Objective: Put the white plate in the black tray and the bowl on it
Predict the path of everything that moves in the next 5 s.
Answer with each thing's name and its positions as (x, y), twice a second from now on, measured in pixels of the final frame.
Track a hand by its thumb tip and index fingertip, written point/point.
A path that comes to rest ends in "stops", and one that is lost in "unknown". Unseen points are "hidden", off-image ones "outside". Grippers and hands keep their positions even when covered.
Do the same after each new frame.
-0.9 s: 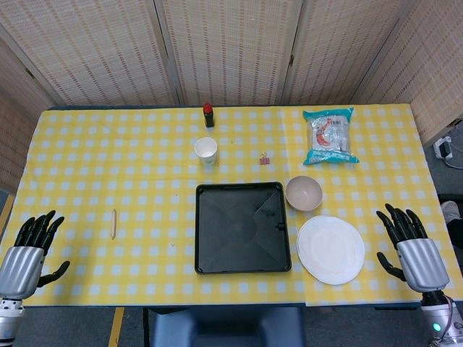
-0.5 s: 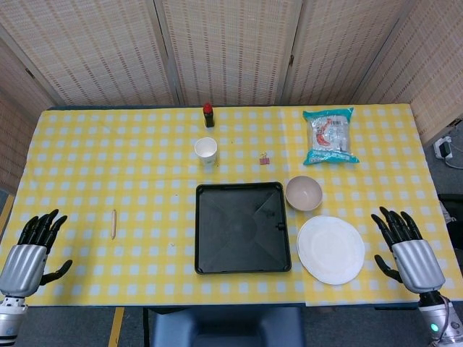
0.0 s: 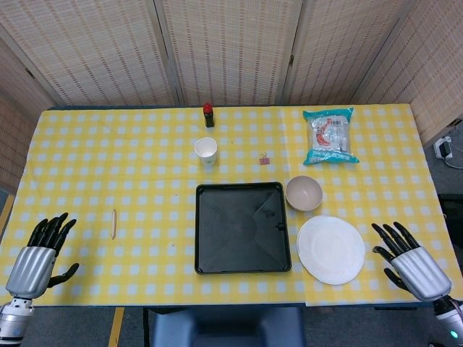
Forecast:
white plate: (331, 249) (331, 249) (331, 249) (331, 249) (331, 249) (331, 249) (326, 248) (323, 243) (323, 242) (293, 234) (261, 228)
left robot hand: (77, 265)/(75, 220) (82, 265)/(83, 222) (85, 266)/(85, 223) (82, 265)/(82, 222) (80, 265)/(80, 222) (80, 265)/(80, 222) (79, 266)/(78, 222) (77, 265)/(75, 221) stops
right robot hand: (386, 270)/(374, 249) (402, 273)/(391, 255) (386, 266)/(378, 249) (373, 262)/(365, 245) (370, 260)/(360, 244) (365, 259)/(355, 243) (359, 260)/(348, 244) (354, 259)/(345, 244) (355, 257)/(348, 244) (328, 247)/(321, 234) (296, 236)/(287, 226)

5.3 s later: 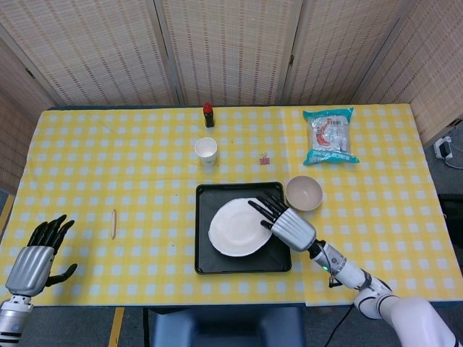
beige bowl: (304, 193) (304, 193) (304, 193) (304, 193) (304, 193) (303, 192) (298, 191) (281, 197) (252, 211) (238, 218) (237, 219)
left robot hand: (76, 265)/(73, 221) (73, 264)/(70, 220) (74, 264)/(72, 220) (80, 267)/(79, 223) (84, 267)/(84, 224) (80, 265)/(80, 223) (79, 265)/(78, 223) (80, 267)/(80, 225) (79, 268)/(79, 226) stops
right robot hand: (272, 231)/(262, 223) (265, 225)/(244, 211) (271, 228)/(250, 211) (307, 222)/(287, 192) (328, 215)/(320, 196) (313, 213)/(306, 198) (305, 210)/(300, 199) (291, 215)/(286, 204) (266, 227)/(259, 218) (253, 233)/(244, 223) (259, 233)/(242, 215)

